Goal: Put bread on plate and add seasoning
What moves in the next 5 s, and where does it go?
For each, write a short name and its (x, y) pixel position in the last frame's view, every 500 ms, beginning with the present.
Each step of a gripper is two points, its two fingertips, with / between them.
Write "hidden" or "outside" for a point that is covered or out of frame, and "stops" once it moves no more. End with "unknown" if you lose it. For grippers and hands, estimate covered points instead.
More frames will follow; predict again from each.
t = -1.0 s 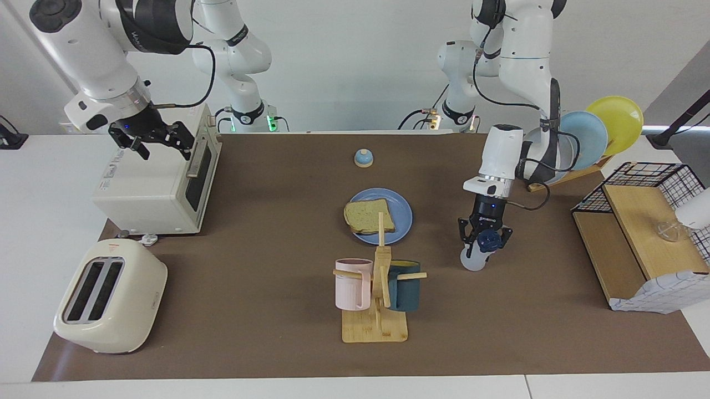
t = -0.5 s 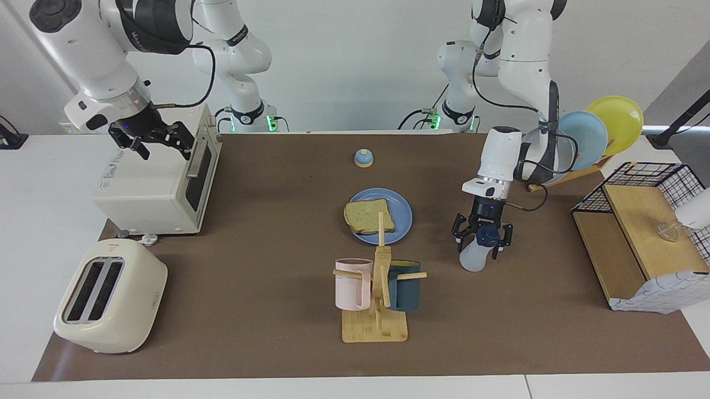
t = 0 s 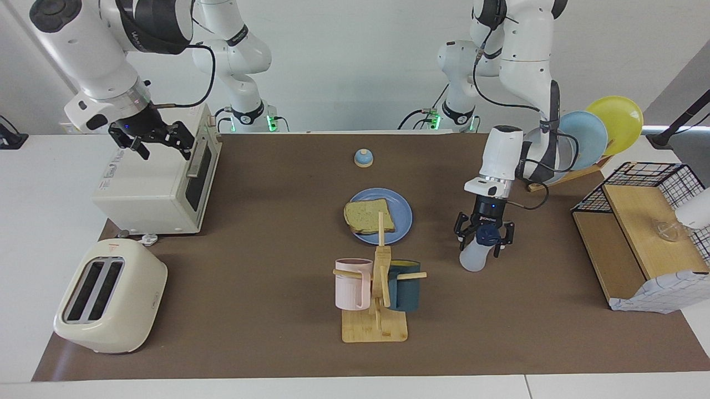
robot's left gripper: (466, 251)/(498, 257) (465, 233)/(497, 238) (431, 211)/(462, 219) (410, 206)/(441, 216) (410, 212)/(443, 218) (413, 215)/(447, 218) (415, 221)/(451, 221) (423, 224)/(460, 222) (462, 215)/(501, 213) (535, 172)/(577, 174) (540, 164)/(580, 166)

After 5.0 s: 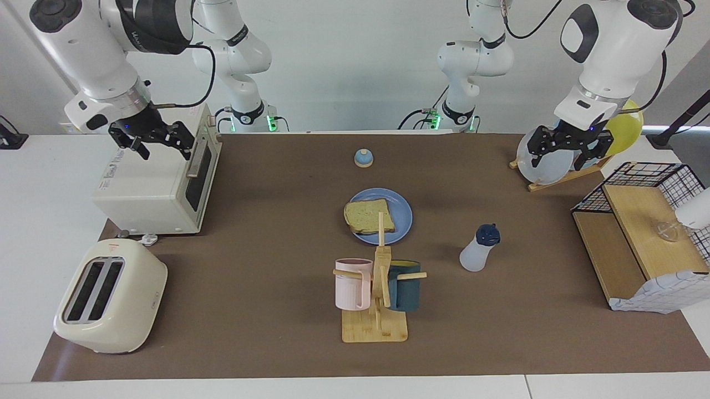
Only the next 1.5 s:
robot's left gripper: (539, 163)/(578, 166) (532, 141)/(571, 141) (542, 144)/(579, 143) (543, 154)/(581, 152)

